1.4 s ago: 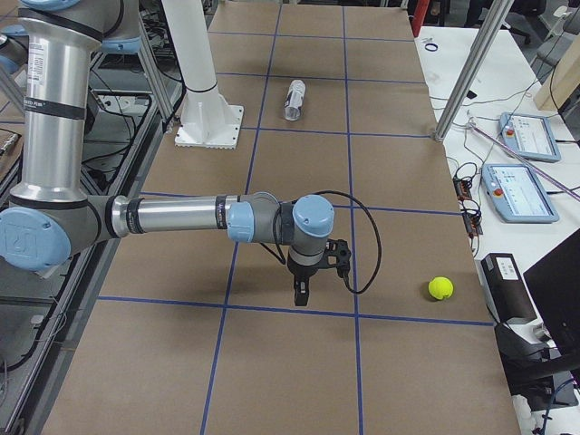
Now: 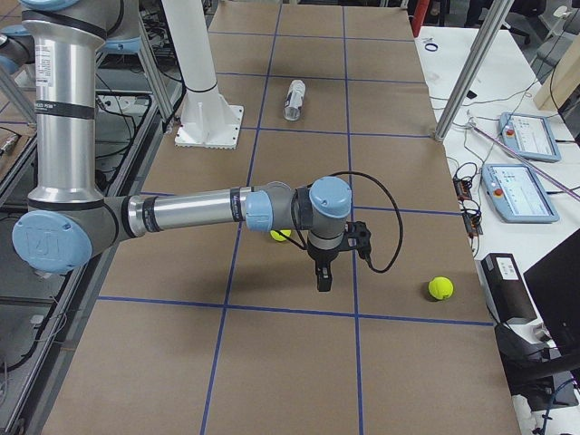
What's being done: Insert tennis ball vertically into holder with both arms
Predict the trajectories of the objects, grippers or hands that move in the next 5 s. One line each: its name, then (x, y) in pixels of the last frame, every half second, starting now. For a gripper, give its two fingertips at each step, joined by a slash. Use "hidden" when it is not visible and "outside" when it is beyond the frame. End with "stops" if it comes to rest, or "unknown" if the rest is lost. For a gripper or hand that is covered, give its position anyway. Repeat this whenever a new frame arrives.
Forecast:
robot's left gripper: outside outside outside/(350, 5) (364, 26)/(348, 32) (344, 56)/(325, 59) (326, 77)/(306, 77) (320, 88)/(300, 89) (310, 99)/(290, 100) (302, 106)/(283, 105) (299, 109)/(280, 109) (298, 114)/(280, 114)

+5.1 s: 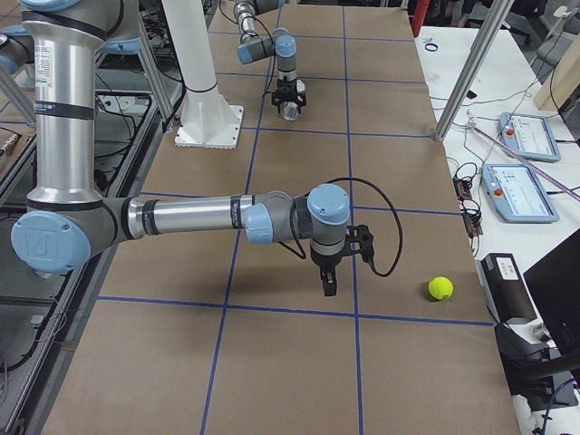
clear tennis ball can: (294, 100) (293, 100) (293, 100) (294, 97) (297, 93) (307, 90) (320, 87) (327, 91) (333, 97) (337, 101) (336, 102)
robot's left gripper: (298, 115)/(280, 114) (298, 117)/(279, 116) (297, 117)/(281, 117) (298, 114)/(282, 113) (311, 98)/(293, 98) (318, 85)/(299, 87) (328, 81)/(308, 84) (348, 70)/(330, 75) (351, 79)/(335, 84) (349, 86)/(334, 90) (349, 87)/(333, 91)
robot's right gripper: (323, 261)/(328, 291) (323, 261)/(328, 291) (324, 261)/(329, 291) (324, 260)/(329, 291) (325, 260)/(330, 290) (327, 258)/(332, 288) (327, 257)/(333, 287) (331, 253)/(336, 283) (339, 233)/(340, 263) (335, 209)/(332, 236) (308, 205)/(301, 228)

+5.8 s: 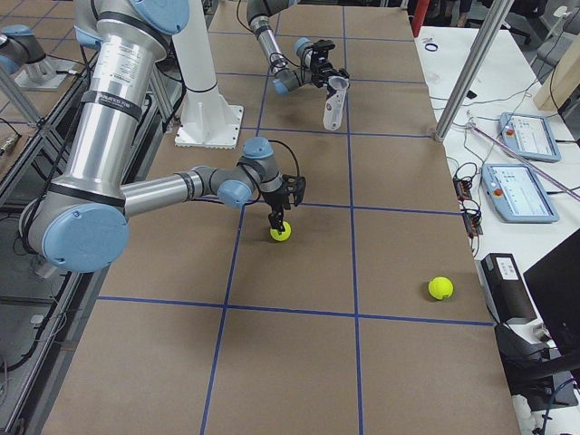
clear tennis ball can: (335, 103) (334, 105) (333, 107) (332, 109) (330, 109) (328, 109) stops
yellow tennis ball: (281, 230) (281, 230) (281, 230) (281, 230) (293, 212) (307, 192) (320, 164) (334, 119) (336, 98) (337, 79) (335, 75)
robot's left gripper: (347, 88)/(332, 92) (347, 88)/(332, 92) (346, 90)/(331, 94) (344, 95)/(329, 99) (341, 97)/(326, 101) (341, 97)/(325, 101) (337, 96)/(321, 100) stops
robot's right gripper: (288, 211)/(283, 231) (283, 223)/(279, 242) (280, 223)/(276, 242) (280, 222)/(276, 241) (281, 222)/(278, 236) (295, 199)/(293, 212) (319, 160)/(317, 176) (332, 111)/(329, 125) (334, 83)/(329, 97) (334, 71)/(329, 84) (335, 69)/(330, 81)

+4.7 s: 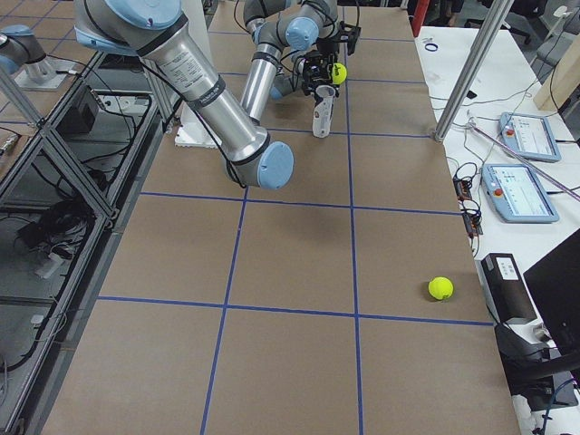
yellow tennis ball: (337, 73) (334, 76) (331, 78) (326, 81) (324, 95) (324, 114) (324, 127) stops
robot's right gripper: (334, 71)/(329, 83) (335, 70)/(330, 81) (329, 78)/(324, 88) (324, 82)/(319, 91) (323, 77)/(316, 90) (325, 75)/(318, 90) (343, 92)/(340, 108) (375, 135)/(376, 153) (403, 189)/(409, 211) (412, 237)/(419, 262) (419, 264)/(427, 286)

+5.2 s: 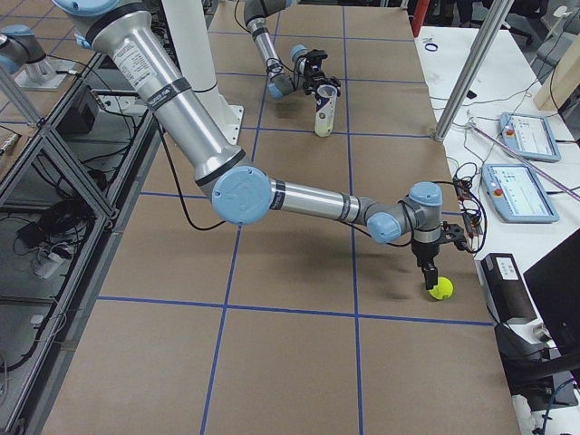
yellow tennis ball: (440, 288) (440, 288) (440, 288) (440, 288) (441, 288) (444, 275) (446, 262) (449, 250) (433, 200) (411, 148) (373, 102)
robot's right gripper: (421, 268)/(429, 288) (425, 276)/(435, 295) (431, 277)/(441, 294) (434, 274)/(445, 289) (434, 274)/(444, 288) (435, 282)/(442, 291) (442, 273)/(450, 282) (443, 246)/(451, 257) (432, 196)/(438, 208) (408, 141)/(410, 155) (371, 95)/(370, 108)

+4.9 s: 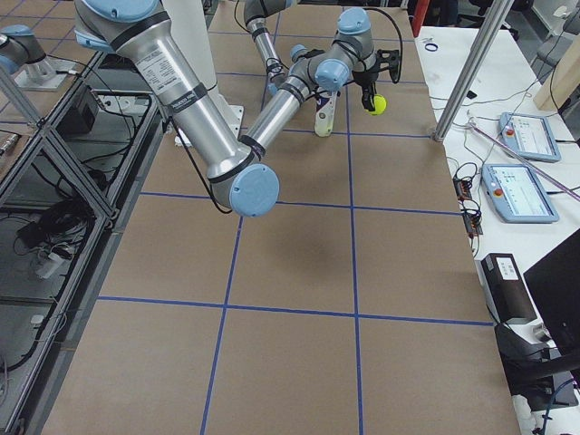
yellow tennis ball: (376, 104) (354, 89) (336, 81) (331, 88) (326, 96) (326, 103) (326, 111) stops
robot's left gripper: (338, 96)/(319, 100) (338, 96)/(319, 100) (338, 96)/(318, 101) (337, 97)/(318, 101) (338, 97)/(318, 101) (338, 96)/(318, 100) (338, 95)/(319, 99) (338, 90)/(318, 94) (342, 78)/(321, 81) (357, 64)/(337, 70) (384, 53)/(365, 61)
robot's right gripper: (374, 99)/(373, 113) (349, 74)/(346, 87) (334, 73)/(332, 84) (330, 72)/(328, 83) (329, 67)/(325, 84) (329, 66)/(325, 83) (338, 72)/(335, 89) (358, 96)/(359, 114) (373, 136)/(380, 156) (381, 192)/(391, 216) (370, 256)/(379, 286)

